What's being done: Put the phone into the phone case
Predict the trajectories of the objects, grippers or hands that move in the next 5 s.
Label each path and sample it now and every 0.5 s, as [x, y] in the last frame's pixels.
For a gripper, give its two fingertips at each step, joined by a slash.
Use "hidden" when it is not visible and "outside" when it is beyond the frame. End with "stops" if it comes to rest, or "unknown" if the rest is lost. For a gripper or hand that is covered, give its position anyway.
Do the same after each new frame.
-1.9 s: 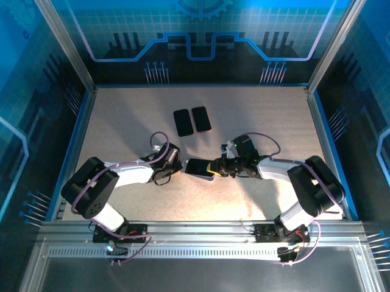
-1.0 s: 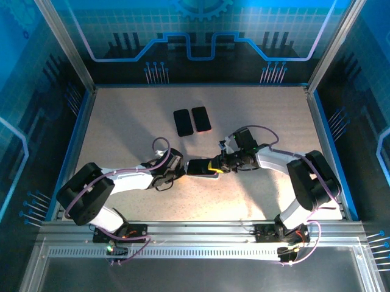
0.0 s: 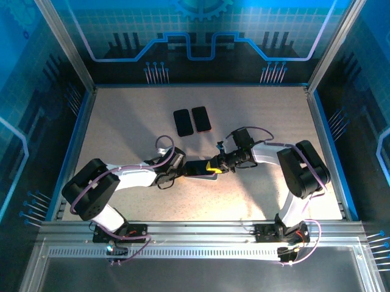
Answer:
robot's right gripper: [208, 169]/[209, 170] [207, 169]/[208, 170] [207, 169]/[209, 171] [206, 169]/[211, 171] [204, 168]/[213, 171] [206, 169]/[219, 171] [209, 166]/[222, 167] [227, 161]/[228, 161] [225, 165]/[225, 165] [225, 169]/[228, 168] [223, 173]/[225, 173]

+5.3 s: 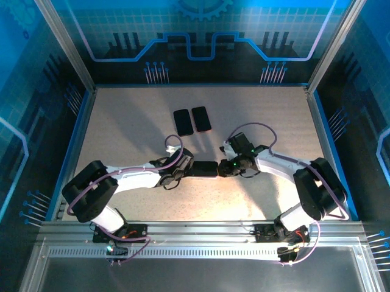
robot's right gripper: [219, 173]/[221, 173] [217, 174]/[219, 174] [216, 173]/[217, 173] [216, 173]/[216, 173] [216, 175]/[216, 175] [215, 173]/[216, 173] [216, 175]/[217, 175] [216, 177]/[216, 177] [215, 178]/[216, 178] [216, 171]/[216, 171] [217, 161]/[218, 161]

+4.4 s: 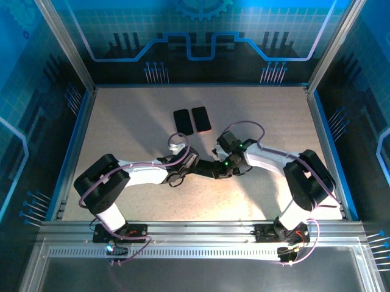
black smartphone: [202, 168] [202, 168] [202, 168] [202, 168] [202, 168] [203, 166] [212, 162] [221, 158] [225, 150] [224, 140] [224, 130]
clear phone case: [202, 169] [202, 169] [202, 169] [202, 169] [202, 168] [203, 167] [212, 163] [221, 159] [225, 151] [224, 141] [224, 131]
robot's left gripper: [188, 164]/[188, 164] [188, 164]/[188, 164] [188, 164]/[188, 164] [188, 164]/[188, 164] [189, 163]/[189, 163] [193, 159]/[193, 159] [222, 148]/[222, 148] [223, 145]/[223, 145] [205, 136]/[205, 136] [198, 142]/[198, 142] [195, 143]/[195, 143]
robot's right gripper: [216, 177]/[216, 177] [217, 160]/[217, 160] [218, 165]/[219, 165] [218, 167]/[219, 167] [217, 169]/[218, 169] [219, 167]/[219, 167] [231, 170]/[232, 170] [230, 165]/[230, 165] [225, 168]/[225, 168] [222, 161]/[222, 161] [220, 141]/[220, 141]

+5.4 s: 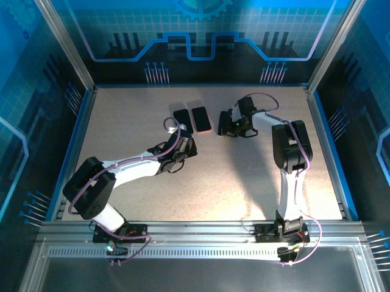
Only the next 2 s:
robot's left gripper: [193, 145]/[193, 145] [176, 144]/[189, 141] [124, 140]/[146, 132] [115, 145]/[137, 141] [124, 139]/[145, 138]
robot's right gripper: [223, 134]/[223, 134] [223, 131]/[233, 132] [245, 133]/[265, 131] [251, 138]/[271, 136] [252, 139]/[272, 136]

